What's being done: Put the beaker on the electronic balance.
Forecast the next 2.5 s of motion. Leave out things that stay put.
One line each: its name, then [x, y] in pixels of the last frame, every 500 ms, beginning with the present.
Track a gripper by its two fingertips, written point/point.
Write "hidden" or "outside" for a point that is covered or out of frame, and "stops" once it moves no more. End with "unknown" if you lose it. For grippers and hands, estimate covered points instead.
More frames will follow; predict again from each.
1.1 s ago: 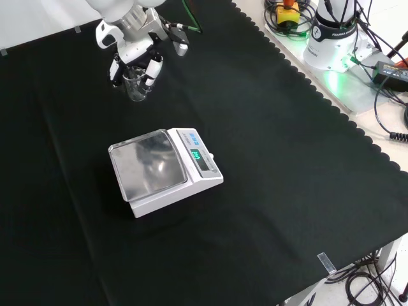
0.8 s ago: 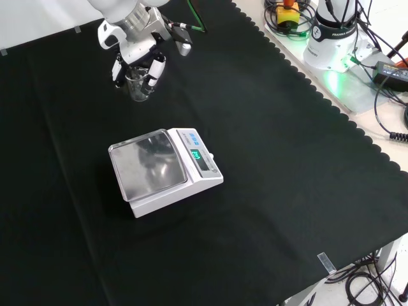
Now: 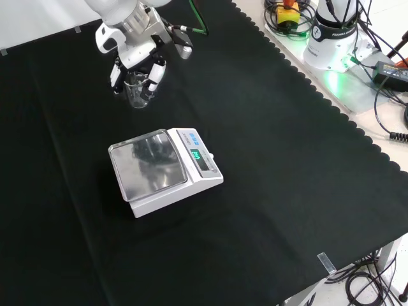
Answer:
clear glass beaker: [136, 91] [134, 107] [134, 123] [140, 141] [145, 151] [145, 152]
white and black robot gripper: [119, 93]/[145, 97] [117, 111]/[143, 113] [117, 129]/[144, 129] [125, 152]/[151, 148] [129, 163]/[158, 158] [120, 159]/[162, 152]

